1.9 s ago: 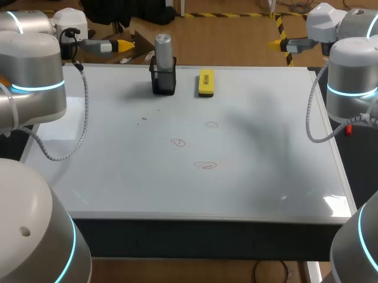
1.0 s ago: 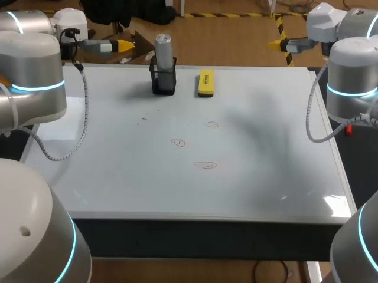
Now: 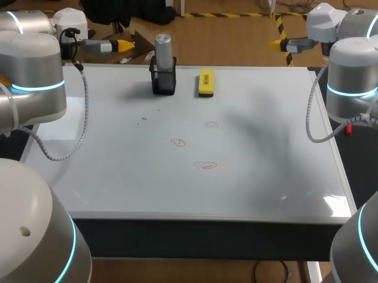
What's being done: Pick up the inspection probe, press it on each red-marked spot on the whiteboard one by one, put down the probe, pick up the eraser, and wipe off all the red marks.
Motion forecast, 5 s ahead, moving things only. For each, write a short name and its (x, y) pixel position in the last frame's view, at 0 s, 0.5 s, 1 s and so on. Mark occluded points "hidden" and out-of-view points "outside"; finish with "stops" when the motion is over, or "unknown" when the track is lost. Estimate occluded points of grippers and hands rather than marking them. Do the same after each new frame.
silver cylindrical inspection probe: (165, 61) (165, 61) (165, 61) (165, 61) (165, 61) (165, 61) (165, 61) (164, 58) (164, 53) (163, 49) (156, 40)
robot's left gripper: (112, 38) (112, 38) (118, 32) (129, 37) (147, 42) (164, 47) (172, 50) (172, 52) (172, 51) (170, 38) (169, 23)

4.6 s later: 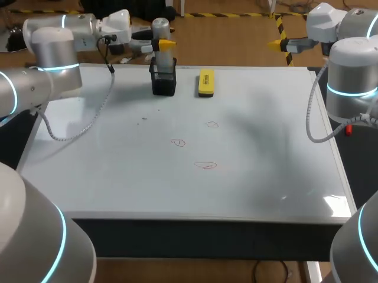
silver cylindrical inspection probe: (163, 48) (154, 38) (144, 28) (120, 37) (101, 55) (96, 60) (95, 62) stops
robot's left gripper: (170, 36) (168, 21) (157, 11) (127, 22) (106, 42) (100, 48) stops
robot's right gripper: (286, 32) (286, 32) (286, 32) (286, 32) (286, 32) (286, 32) (286, 32) (263, 30) (242, 32) (232, 47) (225, 53)

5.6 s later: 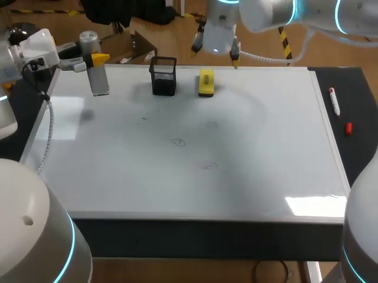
yellow whiteboard eraser: (206, 83) (206, 83) (206, 83) (206, 83) (206, 83) (206, 83) (208, 84) (213, 85) (226, 84) (244, 85) (262, 88)
robot's right gripper: (214, 63) (214, 65) (213, 70) (211, 68) (208, 75) (209, 84) (211, 81) (213, 80) (228, 80) (247, 81) (266, 84)

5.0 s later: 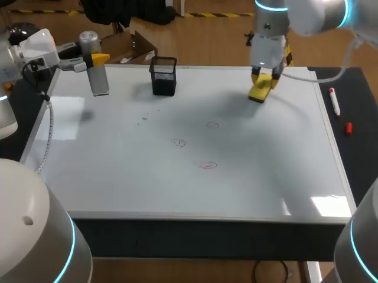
silver cylindrical inspection probe: (94, 63) (94, 63) (94, 63) (94, 62) (107, 63) (135, 74) (157, 88) (170, 101) (176, 110) (176, 114) (177, 115)
yellow whiteboard eraser: (262, 88) (281, 94) (288, 99) stops
robot's left gripper: (100, 48) (100, 48) (100, 48) (100, 48) (109, 45) (147, 58) (169, 75) (183, 91) (184, 98) (185, 102) (184, 103)
robot's right gripper: (266, 84) (285, 90) (293, 95) stops

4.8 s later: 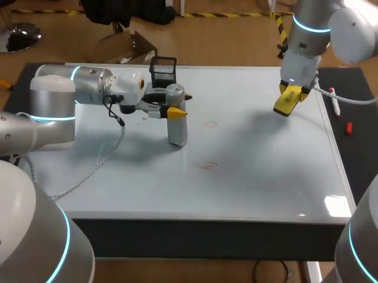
silver cylindrical inspection probe: (177, 115) (177, 116) (176, 111) (165, 98) (140, 83) (115, 68) (100, 62) (96, 61) stops
yellow whiteboard eraser: (289, 100) (289, 100) (289, 100) (289, 100) (289, 100) (289, 100) (289, 100) (289, 100) (276, 101) (245, 113) (212, 123)
robot's left gripper: (185, 103) (185, 105) (185, 102) (179, 86) (143, 58) (116, 49) (105, 47) (101, 46) stops
robot's right gripper: (293, 95) (293, 95) (293, 95) (293, 95) (293, 95) (293, 95) (293, 95) (293, 95) (282, 95) (248, 105) (214, 118)

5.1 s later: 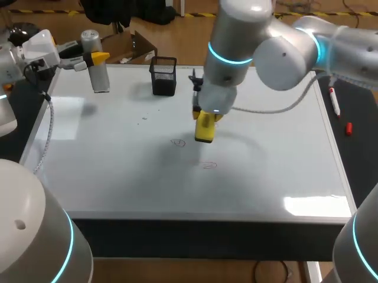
yellow whiteboard eraser: (206, 125) (185, 133) (169, 142) (168, 144) (176, 143) (184, 140) (188, 135) (195, 128) (233, 111) (268, 101) (285, 96)
robot's right gripper: (208, 118) (185, 127) (168, 136) (167, 137) (176, 137) (189, 137) (185, 132) (195, 121) (233, 104) (270, 97) (297, 91)

